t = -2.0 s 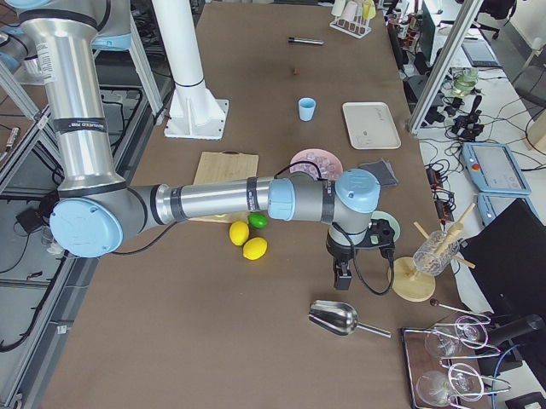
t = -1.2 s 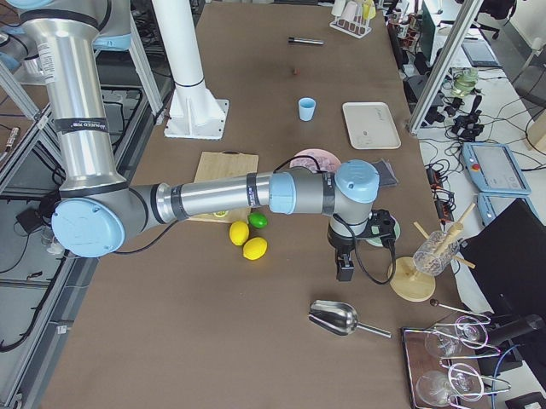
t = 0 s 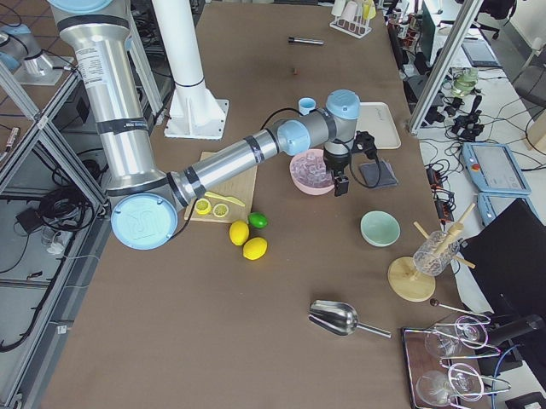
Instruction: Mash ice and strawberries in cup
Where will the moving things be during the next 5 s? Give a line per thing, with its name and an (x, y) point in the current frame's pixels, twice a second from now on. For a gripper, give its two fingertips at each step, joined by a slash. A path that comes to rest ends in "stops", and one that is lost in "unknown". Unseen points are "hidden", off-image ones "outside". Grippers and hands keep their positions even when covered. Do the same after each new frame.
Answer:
clear ice cube: (319, 181) (319, 181) (319, 181) (319, 181) (319, 181) (319, 181) (319, 181) (321, 165) (323, 144) (325, 123) (318, 104)
robot's right gripper: (329, 174)/(337, 195) (324, 158)/(334, 175) (319, 161)/(329, 175) (316, 170)/(324, 180) (315, 173)/(322, 182) (314, 175)/(321, 182) (315, 177)/(320, 182) (317, 177)/(320, 180) (329, 155)/(332, 159) (324, 118)/(325, 122) (317, 94)/(317, 98)

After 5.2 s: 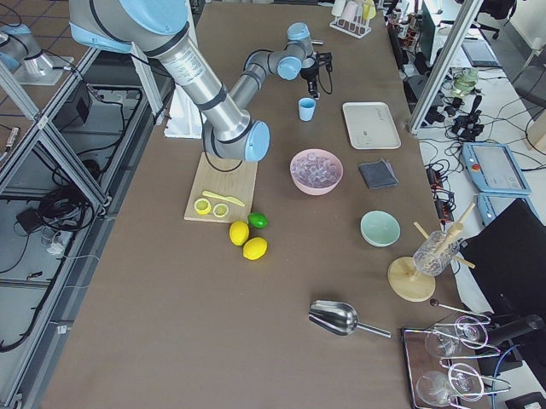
robot's right gripper: (316, 94)/(316, 97) (312, 95)/(312, 99) (309, 95)/(309, 102) (310, 101)/(311, 116) (329, 130)/(332, 146) (331, 147)/(336, 162) (328, 158)/(337, 171) (324, 162)/(332, 174) (323, 165)/(329, 173) stops

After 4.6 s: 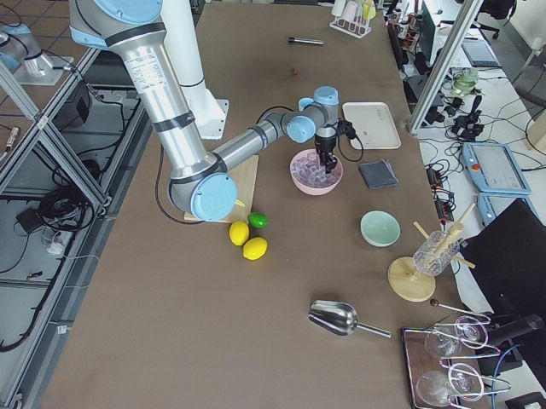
clear ice cube: (324, 170) (324, 170) (325, 169) (325, 166) (324, 149) (318, 124) (311, 111) (305, 101) hidden hidden hidden
robot's right gripper: (323, 166)/(328, 173) (320, 165)/(325, 172) (320, 167)/(324, 173) (321, 168)/(324, 172) (324, 146)/(326, 151) (318, 113)/(320, 118) (308, 97)/(309, 101) (306, 96)/(306, 101) (308, 95)/(309, 99) (309, 92)/(311, 103) (317, 106)/(321, 119)

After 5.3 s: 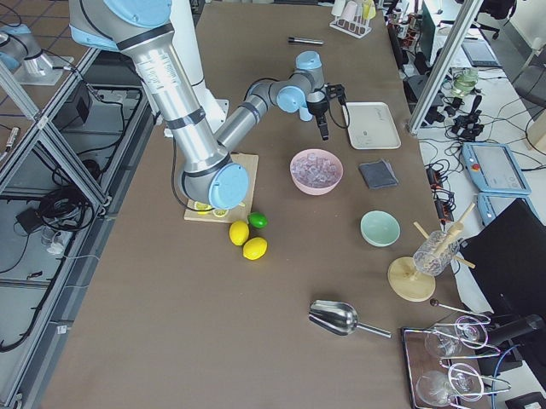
robot's right gripper: (321, 124)/(325, 139) (320, 155)/(326, 169) (319, 165)/(324, 178) (317, 168)/(322, 180) (318, 171)/(323, 180) (321, 171)/(323, 175) (323, 172)/(323, 173) (323, 167)/(328, 177) (323, 169)/(328, 180) stops

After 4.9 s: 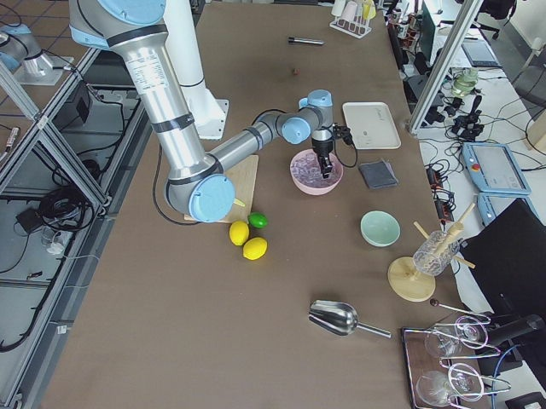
clear ice cube: (326, 177) (327, 161) (327, 136) (320, 101) (311, 98) hidden hidden hidden hidden hidden hidden
robot's left gripper: outside outside outside outside outside outside outside outside/(326, 0) (321, 14)/(319, 21) (313, 29)/(311, 36) (311, 35)/(308, 41)
robot's right gripper: (324, 174)/(325, 178) (326, 167)/(328, 171) (328, 134)/(329, 138) (321, 96)/(322, 100) (311, 94)/(312, 97) (309, 96)/(309, 100) (313, 98)/(315, 108) (316, 117)/(320, 132) (319, 156)/(327, 173) (317, 206)/(329, 228) (311, 264)/(324, 293)

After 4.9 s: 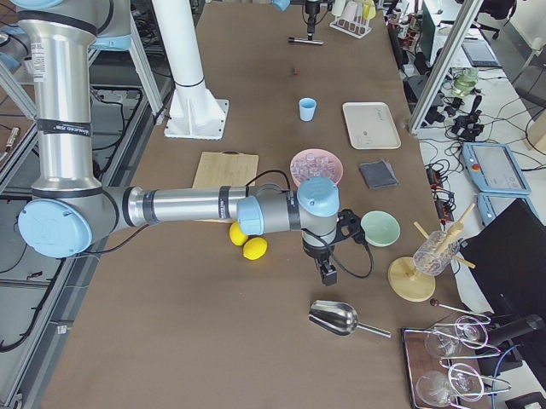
small red strawberry: (295, 72) (295, 72) (295, 72) (295, 72) (295, 72) (295, 72) (295, 72) (295, 72) (295, 72) (302, 72) (311, 72)
robot's left gripper: (311, 34)/(308, 41) (310, 37)/(307, 43) (306, 48)/(303, 55) (303, 57)/(299, 64) (303, 57)/(299, 65) (303, 58)/(299, 66) (300, 63)/(296, 70) (297, 66)/(293, 74) (295, 71)/(293, 75) (298, 70)/(296, 73) (313, 71)/(311, 75)
robot's right gripper: (312, 253)/(326, 280) (306, 279)/(320, 309) (304, 280)/(317, 311) (305, 279)/(316, 311) (311, 272)/(314, 304) (315, 267)/(317, 300) stops

